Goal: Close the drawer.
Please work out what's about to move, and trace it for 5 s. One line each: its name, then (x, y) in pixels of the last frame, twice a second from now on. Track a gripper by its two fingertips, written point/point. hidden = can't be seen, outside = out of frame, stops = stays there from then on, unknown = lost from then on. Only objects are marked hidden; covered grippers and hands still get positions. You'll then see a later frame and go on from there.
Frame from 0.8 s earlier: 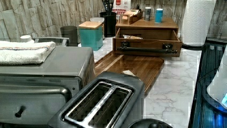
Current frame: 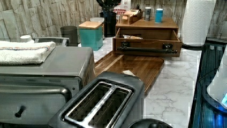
wooden drawer with black handle: (147, 42) (147, 42) (147, 42) (147, 42) (147, 42) (147, 42) (147, 42) (147, 42) (147, 41) (147, 40) (146, 37)
black robot gripper: (109, 25)/(110, 23) (118, 35)/(119, 34) (127, 40)/(128, 39) (132, 43)/(133, 41) (134, 52)/(135, 51) (144, 64)/(145, 63) (149, 67)/(151, 66) (148, 62)/(149, 61) (144, 59)/(145, 57) (142, 56)/(143, 54) (140, 50)/(141, 49)

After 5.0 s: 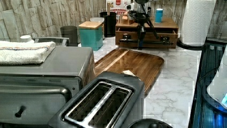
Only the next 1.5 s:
black robot gripper: (140, 50)/(141, 49) (140, 45)/(141, 44) (140, 43)/(141, 42) (140, 43)/(142, 42)

